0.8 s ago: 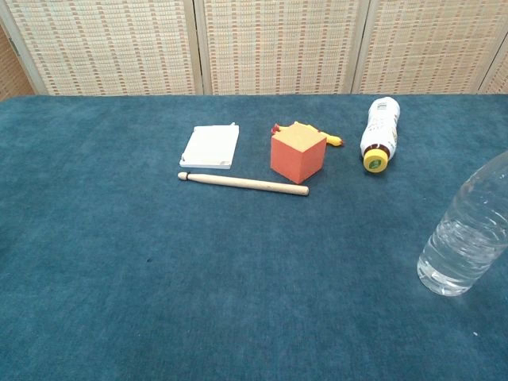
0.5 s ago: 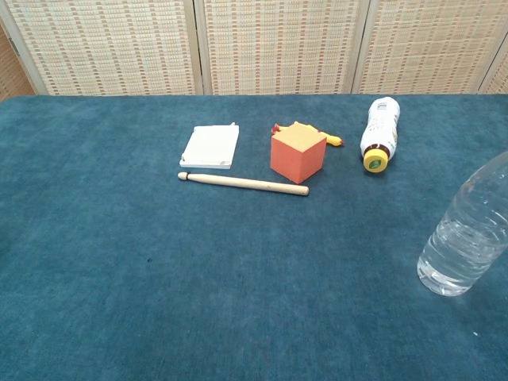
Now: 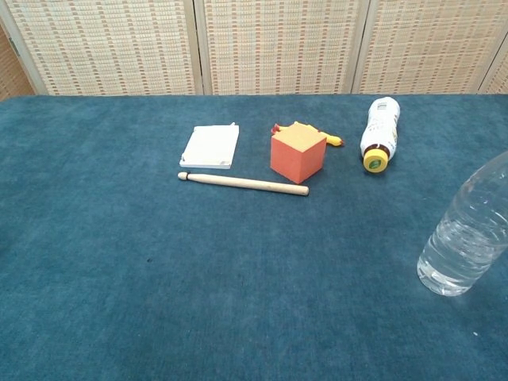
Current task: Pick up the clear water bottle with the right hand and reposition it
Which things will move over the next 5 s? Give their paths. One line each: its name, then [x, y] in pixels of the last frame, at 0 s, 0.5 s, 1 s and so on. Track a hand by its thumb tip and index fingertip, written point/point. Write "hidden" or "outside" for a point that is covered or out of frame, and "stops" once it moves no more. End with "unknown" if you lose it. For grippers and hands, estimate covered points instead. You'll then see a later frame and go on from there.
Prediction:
clear water bottle: [474, 226] [474, 226] [475, 216] [475, 208] hidden [475, 148] [488, 140] [496, 123] [498, 121] [492, 117] [490, 144]
right black robot hand: outside [506, 198]/[492, 139] [483, 199]/[468, 164] [470, 183]/[459, 165] [499, 120]/[503, 92] [500, 110]/[494, 91] [495, 112]/[487, 98] [482, 118]/[478, 100] [475, 124]/[474, 105] [469, 118]/[469, 101] [465, 144]/[465, 130]

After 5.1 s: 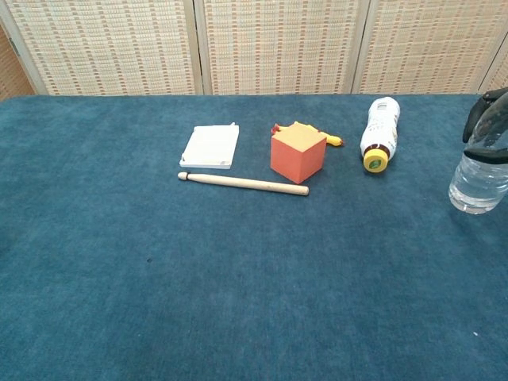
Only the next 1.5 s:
clear water bottle: [491, 152] [494, 175] [500, 181] [502, 183]
right black robot hand: [466, 153]/[465, 140] [477, 171]/[459, 132] [506, 135]/[500, 83] outside

